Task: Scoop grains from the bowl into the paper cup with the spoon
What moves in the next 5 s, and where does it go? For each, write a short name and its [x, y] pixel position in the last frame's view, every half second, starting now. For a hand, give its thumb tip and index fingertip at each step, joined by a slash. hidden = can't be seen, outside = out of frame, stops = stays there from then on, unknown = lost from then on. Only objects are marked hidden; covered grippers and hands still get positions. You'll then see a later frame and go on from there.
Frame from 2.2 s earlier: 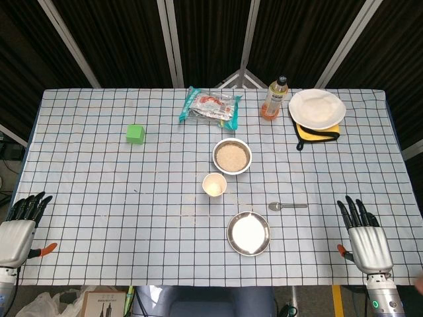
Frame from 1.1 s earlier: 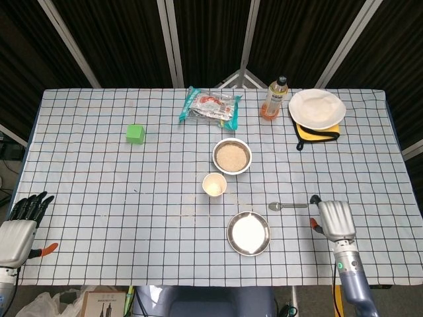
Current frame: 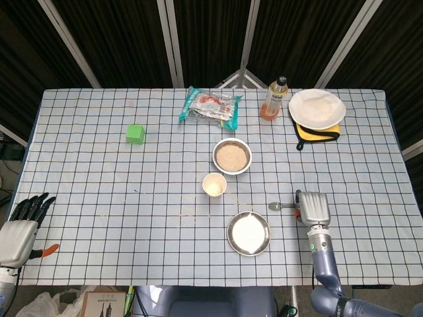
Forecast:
metal spoon: [287, 206] [287, 206] [287, 206] [288, 201] [290, 182] [275, 156] [259, 154] [249, 154] [244, 155] [242, 159] [243, 162]
left robot hand: [59, 245]/[56, 197] [59, 246]/[56, 197] [59, 246]/[56, 197] [59, 246]/[56, 197] [60, 246]/[56, 197] [61, 245]/[59, 197] [63, 246]/[62, 197] [64, 246]/[62, 197] stops
right robot hand: [297, 209]/[297, 201] [297, 209]/[298, 203] [297, 208]/[298, 203] [299, 205]/[300, 199] [303, 184]/[303, 179] [286, 157]/[286, 152] [266, 155]/[266, 150] [254, 155]/[254, 149] [248, 156]/[248, 151] [244, 161]/[244, 156] [248, 164]/[248, 159]

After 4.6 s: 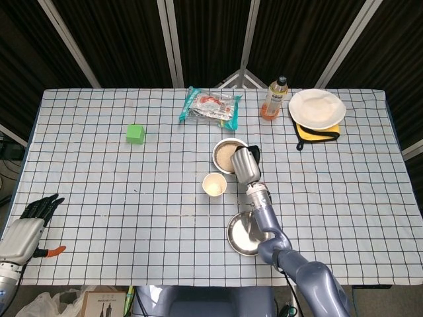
metal spoon: [241, 160] [243, 162] [244, 162] [244, 163] [248, 164] [250, 166] [249, 164] [245, 162] [237, 169] [233, 180] [230, 185]
right robot hand: [244, 162]/[244, 157] [249, 164]/[249, 159] [251, 164]/[251, 159] [254, 165]/[254, 160] [256, 167]/[257, 162] [259, 168]/[260, 163] [258, 167]/[260, 162] [255, 166]/[256, 160] [247, 172]/[247, 167] [242, 182]/[243, 177] [237, 187]/[237, 182]

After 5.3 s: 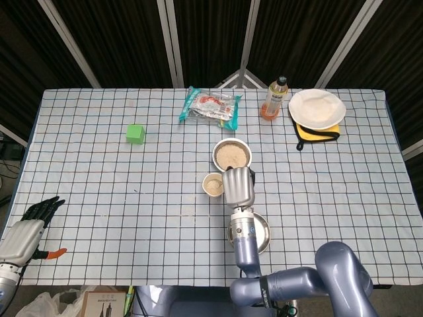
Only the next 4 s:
metal spoon: [224, 184] [220, 184] [217, 185] [221, 184] [236, 188] [273, 213] [267, 226] [262, 232] [263, 238]
left robot hand: [66, 250]/[65, 201] [66, 250]/[64, 201] [66, 250]/[65, 202] [66, 250]/[64, 202] [64, 249]/[61, 201] [59, 245]/[54, 196] stops
right robot hand: [230, 187]/[230, 182] [224, 187]/[224, 181] [219, 187]/[218, 181] [224, 186]/[224, 181] [243, 191]/[243, 185] [283, 215]/[282, 210] [276, 227]/[275, 222] [271, 230]/[270, 218] [272, 232]/[271, 209]

